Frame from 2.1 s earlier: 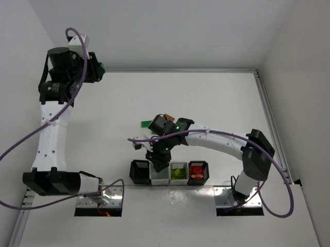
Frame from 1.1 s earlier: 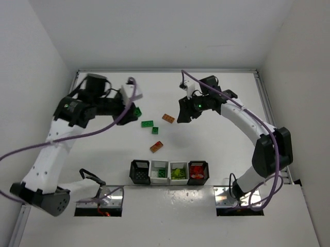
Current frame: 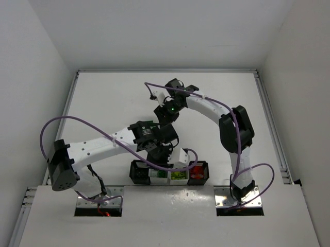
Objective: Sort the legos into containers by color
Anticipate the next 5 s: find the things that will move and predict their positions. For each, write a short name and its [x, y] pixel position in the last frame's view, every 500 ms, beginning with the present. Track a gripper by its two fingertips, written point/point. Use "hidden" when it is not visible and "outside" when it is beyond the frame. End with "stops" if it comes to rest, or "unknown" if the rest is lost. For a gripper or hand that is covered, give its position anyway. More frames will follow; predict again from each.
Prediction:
square green lego brick: hidden hidden [155, 131] hidden hidden hidden hidden [171, 135] [166, 147] [162, 157] hidden
long green lego brick: [147, 124] hidden [147, 124] [147, 124] hidden [147, 124] [147, 124] [147, 124] [147, 124] hidden [129, 111]
robot's left gripper: [159, 164]/[158, 170] [160, 158]/[159, 170] [139, 89]/[153, 103] [111, 87]/[132, 94] [98, 87]/[120, 90] [94, 92]/[115, 92] [127, 111]/[139, 118] [143, 112]/[151, 122] [146, 121]/[152, 130] [147, 122]/[149, 126] [131, 112]/[135, 114]
robot's right gripper: [162, 129]/[166, 123] [163, 132]/[167, 126] [160, 137]/[165, 130] [153, 137]/[160, 125] [151, 136]/[157, 127] [162, 136]/[164, 133] [174, 116]/[177, 112] [172, 137]/[174, 133] [168, 146]/[169, 141] [163, 158]/[163, 153] [160, 172]/[160, 167]

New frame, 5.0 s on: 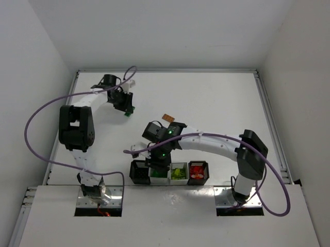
long green lego brick: [129, 111] [114, 94] [143, 127] [154, 151] [158, 163] [159, 166] stops
orange lego plate: [168, 118] hidden [168, 118] [168, 118] [168, 118] [168, 118] hidden [168, 118] [168, 118] [164, 118] [159, 121]
robot's left gripper: [130, 111]/[134, 112] [116, 93]/[120, 94] [143, 117]/[145, 121] [152, 151]/[153, 156] [158, 160]/[158, 165] [162, 161]/[161, 169] [164, 125]/[167, 138] [120, 85]/[137, 94] [111, 93]/[127, 99] [103, 96]/[119, 100] [99, 106]/[115, 108]
robot's right gripper: [160, 173]/[160, 167] [159, 156]/[161, 141] [192, 115]/[204, 106] [205, 114]/[217, 114] [203, 114]/[214, 114] [201, 115]/[212, 114] [191, 111]/[201, 108] [167, 118]/[177, 111] [170, 122]/[178, 115] [170, 123]/[173, 119] [162, 123]/[164, 119]

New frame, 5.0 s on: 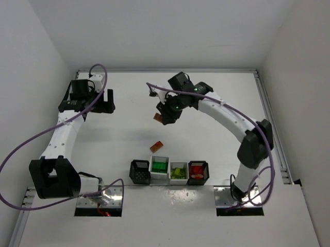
orange lego plate: [160, 118] [142, 166] [139, 174] [140, 175] stops
robot's left gripper: [99, 105]/[115, 107] [99, 107]/[115, 109] [99, 109]/[114, 111] [101, 111]/[116, 113] [128, 130]/[137, 136] [144, 144]/[152, 151] [149, 147]/[157, 154] [151, 146]/[159, 153] [153, 145]/[156, 149] [158, 127]/[161, 132] [159, 129]/[161, 134]
robot's right gripper: [164, 123]/[166, 119] [148, 168]/[148, 163] [144, 175]/[144, 171] [143, 172]/[144, 164] [144, 146]/[146, 135] [183, 114]/[191, 107] [190, 111]/[198, 105] [191, 112]/[200, 105] stops

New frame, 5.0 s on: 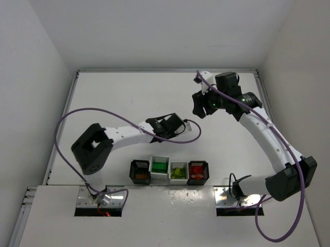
orange lego plate: hidden [155, 124] [158, 125] [163, 121] hidden hidden [138, 166] [139, 175] stops
robot's left gripper: [159, 129]/[161, 134] [153, 122]/[153, 127] [155, 122]/[155, 127] [160, 119]/[160, 123] [146, 105]/[149, 110] [137, 138]/[138, 144] [134, 163]/[133, 170] [137, 164]/[136, 175] [135, 119]/[143, 133] [129, 110]/[140, 120] [126, 111]/[138, 120]
robot's right gripper: [194, 111]/[202, 105] [196, 110]/[204, 104] [196, 110]/[204, 104] [195, 110]/[204, 104] [196, 105]/[204, 100] [191, 113]/[198, 109] [188, 115]/[196, 111] [188, 116]/[196, 111] [186, 120]/[191, 118] [181, 145]/[185, 140] [179, 150]/[183, 144]

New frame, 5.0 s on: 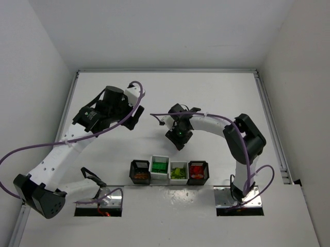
robot's left gripper: [126, 112]/[138, 121] [127, 113]/[139, 122] [126, 114]/[138, 123] [126, 115]/[138, 123] [125, 114]/[138, 123] [118, 109]/[135, 117] [118, 109]/[134, 114] [119, 109]/[135, 114] [119, 109]/[135, 114] [116, 109]/[132, 114] [108, 106]/[124, 111]
robot's right gripper: [179, 149]/[183, 143] [177, 148]/[182, 142] [177, 148]/[181, 143] [178, 147]/[179, 146] [176, 142]/[177, 141] [184, 123]/[185, 122] [200, 155]/[200, 154] [202, 164]/[202, 162] [200, 170]/[201, 164] [195, 149]/[200, 139] [206, 122]/[220, 115]

